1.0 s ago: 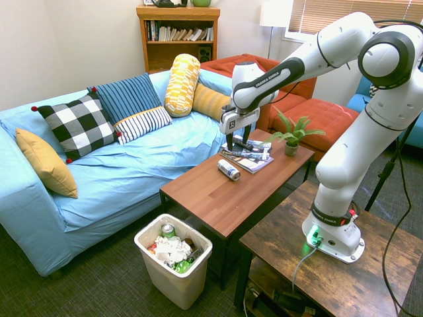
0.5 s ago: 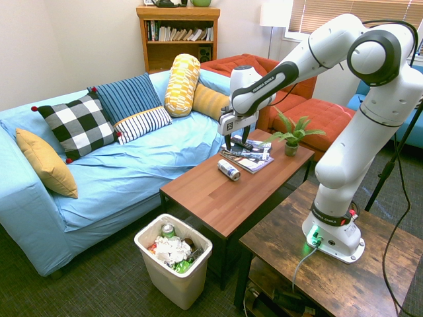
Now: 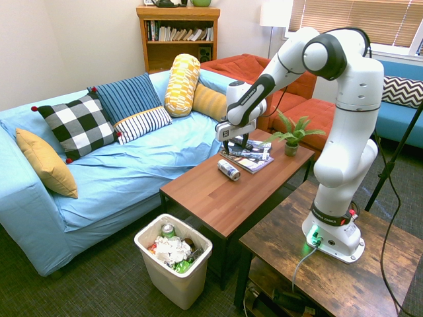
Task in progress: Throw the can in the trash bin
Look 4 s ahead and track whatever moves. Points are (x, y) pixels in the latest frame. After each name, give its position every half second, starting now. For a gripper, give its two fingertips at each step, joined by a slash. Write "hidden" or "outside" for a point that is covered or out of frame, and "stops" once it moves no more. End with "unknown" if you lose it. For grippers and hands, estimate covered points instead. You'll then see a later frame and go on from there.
silver and blue drink can: (229, 170) (229, 170) (229, 170) (229, 170) (227, 170) (214, 159) (187, 183) (179, 208) (180, 218)
robot gripper: (227, 153)/(243, 147) (224, 167)/(239, 162) (225, 174)/(241, 168) (225, 174)/(237, 169) (223, 173)/(233, 169) (210, 163)/(219, 158) (183, 187)/(191, 180) (177, 213)/(184, 204) (176, 222)/(186, 212)

